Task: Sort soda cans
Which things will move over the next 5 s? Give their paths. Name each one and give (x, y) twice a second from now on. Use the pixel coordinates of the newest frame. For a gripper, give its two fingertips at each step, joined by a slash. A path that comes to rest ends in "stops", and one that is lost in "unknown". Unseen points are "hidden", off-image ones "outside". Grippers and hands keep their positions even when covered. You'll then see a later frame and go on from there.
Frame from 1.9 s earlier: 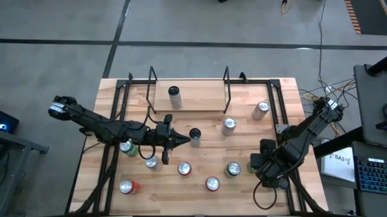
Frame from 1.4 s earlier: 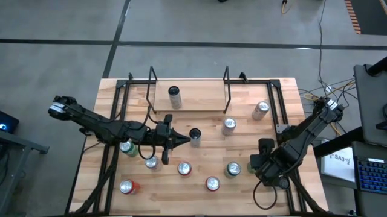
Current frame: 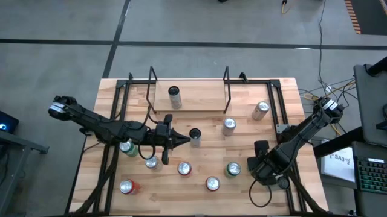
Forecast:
green soda can: (255, 167) (255, 163) (244, 150) (231, 143) (218, 141) (213, 139) (211, 140) stops
robot's left gripper: (191, 140)/(191, 140) (191, 140)/(191, 140) (191, 139)/(191, 139) (191, 139)/(191, 139) (195, 142)/(195, 145) (199, 137)/(199, 150) (206, 136)/(206, 150) (206, 132)/(208, 148) (209, 134)/(211, 150) stops
robot's right gripper: (260, 171)/(257, 158) (260, 169)/(259, 156) (252, 157)/(252, 144) (237, 151)/(236, 136) (225, 145)/(223, 132) (220, 144)/(216, 132) (218, 145)/(214, 132) stops

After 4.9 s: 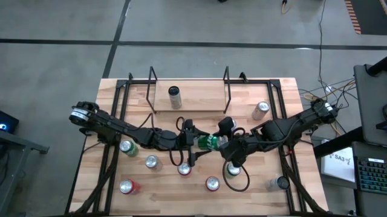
green soda can: (212, 142) (209, 143) (209, 143) (209, 143) (209, 143) (208, 143) (204, 140) (197, 136) (190, 131) stops
robot's left gripper: (210, 136)/(211, 152) (210, 135)/(212, 152) (211, 137)/(212, 151) (211, 137)/(212, 151) (211, 137)/(212, 152) (211, 135)/(212, 151) (207, 131)/(208, 149) (195, 125)/(200, 142) (187, 123)/(193, 138) stops
robot's right gripper: (217, 146)/(213, 134) (215, 146)/(211, 134) (215, 146)/(211, 134) (215, 147)/(211, 134) (215, 147)/(210, 133) (219, 143)/(215, 126) (227, 136)/(227, 117) (219, 137)/(222, 120) (207, 137)/(212, 119) (198, 139)/(203, 122) (192, 139)/(198, 121)

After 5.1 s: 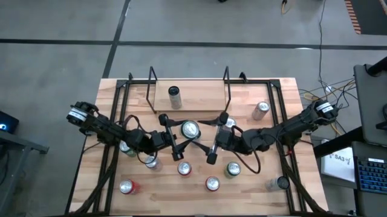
green soda can: (190, 130) (191, 131) (191, 131) (192, 130) (196, 119) (200, 105) (201, 95) (207, 95) (204, 96) (202, 97) (201, 98)
robot's left gripper: (187, 121)/(193, 136) (189, 122)/(194, 137) (189, 122)/(195, 138) (188, 120)/(195, 137) (186, 117)/(193, 135) (180, 109)/(189, 126) (174, 103)/(182, 119) (174, 103)/(182, 118) (172, 98)/(181, 113) stops
robot's right gripper: (192, 140)/(197, 122) (182, 137)/(187, 120) (181, 135)/(185, 121) (183, 135)/(187, 120) (186, 125)/(192, 111) (192, 107)/(199, 93) (193, 97)/(200, 85) (199, 96)/(206, 88) (196, 96)/(203, 88) (193, 97)/(200, 90) (193, 97)/(201, 90)

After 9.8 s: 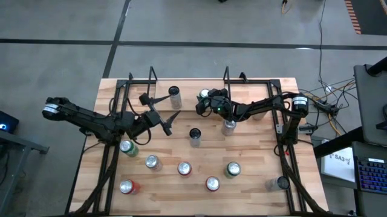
robot's right gripper: (197, 96)/(207, 90) (197, 96)/(206, 90) (198, 89)/(208, 84) (201, 92)/(208, 85) (202, 94)/(203, 92) (206, 95)/(206, 94) (206, 97)/(206, 97) (210, 96)/(210, 96) (203, 90)/(203, 90) (203, 91)/(203, 91) (202, 93)/(202, 93)

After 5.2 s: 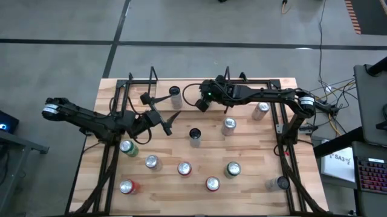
robot's right gripper: (203, 90)/(203, 90) (201, 95)/(201, 95) (201, 96)/(201, 95) (207, 105)/(207, 105) (209, 98)/(209, 98) (206, 89)/(206, 89) (200, 91)/(200, 91) (199, 95)/(199, 95) (199, 91)/(199, 91) (198, 93)/(198, 93) (198, 95)/(198, 95)

